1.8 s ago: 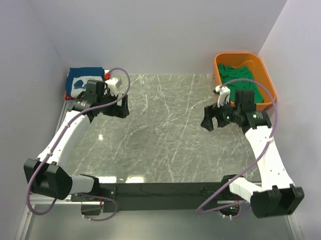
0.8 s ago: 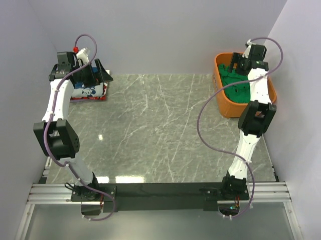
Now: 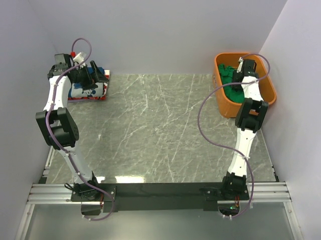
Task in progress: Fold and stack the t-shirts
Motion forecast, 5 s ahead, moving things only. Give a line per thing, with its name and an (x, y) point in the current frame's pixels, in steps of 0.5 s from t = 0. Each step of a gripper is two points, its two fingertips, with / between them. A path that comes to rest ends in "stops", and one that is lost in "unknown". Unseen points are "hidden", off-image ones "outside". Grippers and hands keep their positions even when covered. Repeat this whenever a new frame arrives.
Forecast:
green t-shirt: (240, 85) (240, 78) (240, 69) (235, 52) (192, 82) (167, 137) (163, 147) (162, 147) (160, 147) (159, 148) (157, 148)
robot's left gripper: (98, 86)/(108, 80) (101, 87)/(110, 80) (102, 86)/(111, 80) (102, 83)/(112, 77) (98, 81)/(109, 77) (107, 101)/(118, 103) (133, 132)/(140, 138) (137, 133)/(137, 133) (117, 141)/(117, 141) (130, 114)/(135, 120) (144, 119)/(147, 127)
robot's right gripper: (233, 86)/(239, 87) (242, 74)/(242, 74) (256, 43)/(256, 43) (249, 29)/(249, 29) (207, 38)/(209, 36) (182, 114)/(191, 106) (185, 140)/(193, 138) (183, 135)/(185, 135) (189, 112)/(189, 111) (185, 112)/(188, 111) (191, 113)/(196, 111)

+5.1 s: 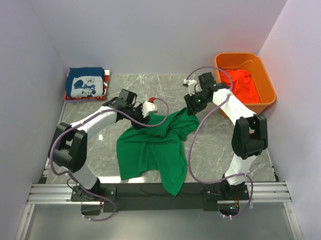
green t-shirt: (156, 148) (156, 148) (156, 148) (156, 148) (157, 146) (157, 145) (158, 143) (159, 139) (166, 103) (174, 73) (180, 79)
robot's left gripper: (145, 120)/(147, 127) (146, 122)/(148, 129) (150, 126)/(150, 134) (152, 125)/(152, 127) (151, 107)/(151, 107) (140, 108)/(144, 114) (149, 110)/(150, 119) (151, 111)/(151, 111) (137, 59)/(137, 59) (123, 53)/(123, 53) (153, 77)/(153, 77)
robot's right gripper: (188, 114)/(193, 112) (191, 125)/(195, 121) (192, 120)/(192, 120) (192, 118)/(192, 118) (192, 116)/(192, 116) (191, 115)/(191, 115) (191, 114)/(191, 114) (192, 113)/(192, 113) (200, 64)/(200, 64) (226, 41)/(226, 41) (256, 10)/(256, 10)

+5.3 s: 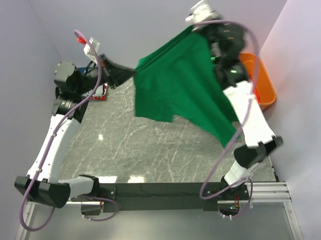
green t-shirt: (185, 84) (152, 123) (148, 128) (148, 128) (149, 129) (152, 132) (157, 138) stops
robot's left gripper: (136, 71)/(136, 71) (104, 105)/(104, 105) (94, 122)/(96, 120) (91, 128)/(100, 131) (103, 145)/(108, 153) (114, 158)/(114, 158) (131, 140)/(130, 145) (135, 102)/(141, 110) (133, 105)/(135, 107) (115, 95)/(122, 99) (148, 91)/(154, 98)
robot's right gripper: (214, 7)/(214, 7) (145, 81)/(149, 70) (181, 120)/(184, 111) (189, 156)/(191, 148) (192, 157)/(192, 157) (201, 165)/(201, 165) (210, 164)/(210, 164) (203, 160)/(204, 152) (201, 167)/(202, 162) (203, 168)/(203, 163) (203, 168)/(203, 166)

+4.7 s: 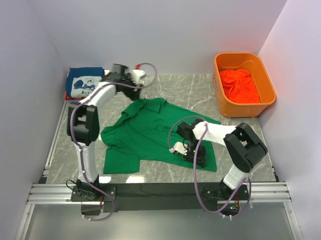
robot's left gripper: (131, 91)/(138, 98) (145, 98)/(149, 102) (131, 94)/(131, 94) (119, 97)/(123, 99) (122, 81)/(128, 85) (124, 86)/(131, 91) (124, 82)/(132, 87) (132, 85)/(140, 91) (133, 85)/(141, 91) (132, 84)/(140, 90) (133, 90)/(141, 96)
robot's right gripper: (203, 168)/(203, 164) (204, 167)/(204, 167) (207, 169)/(207, 169) (201, 169)/(201, 165) (199, 111)/(201, 109) (203, 103)/(206, 101) (202, 109)/(206, 106) (201, 109)/(208, 105) (203, 103)/(209, 100) (205, 107)/(207, 106) (206, 106)/(206, 106)

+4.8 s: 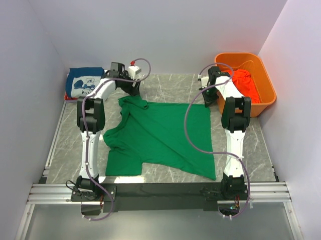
green t-shirt: (159, 136) (159, 136) (156, 122) (151, 98) (149, 85) (147, 108) (155, 151) (160, 160) (154, 144) (152, 135) (153, 139)
robot's left gripper: (132, 87)/(140, 93) (137, 93)/(139, 94) (126, 78)/(126, 78) (100, 36)/(100, 36) (80, 34)/(80, 34) (21, 51)/(21, 51) (76, 69)/(76, 69) (107, 105)/(107, 105) (108, 85)/(108, 85) (109, 82)/(109, 82) (109, 98)/(109, 98)
robot's right gripper: (206, 106)/(206, 106) (206, 107)/(206, 107) (207, 99)/(207, 99) (215, 61)/(215, 61) (223, 57)/(223, 57) (281, 69)/(281, 69) (240, 72)/(240, 72) (199, 109)/(199, 109) (195, 91)/(195, 91) (197, 85)/(197, 85) (199, 90)/(199, 90)

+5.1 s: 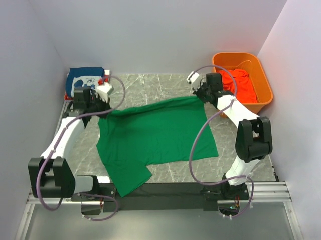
robot's left gripper: (111, 109)/(111, 109) (117, 136)/(117, 136) (116, 136)/(119, 140) (122, 119)/(127, 122) (125, 119)/(130, 121) (129, 121)/(130, 122) (131, 121)/(131, 121) (135, 129)/(135, 129) (138, 132)/(138, 132) (120, 120)/(124, 122) (111, 121)/(116, 122)
robot's right gripper: (200, 95)/(200, 95) (201, 107)/(201, 107) (202, 117)/(204, 110) (198, 107)/(200, 104) (199, 116)/(202, 112) (204, 125)/(207, 120) (205, 119)/(205, 119) (206, 117)/(206, 117) (211, 113)/(211, 113) (206, 116)/(208, 111) (194, 116)/(195, 114)

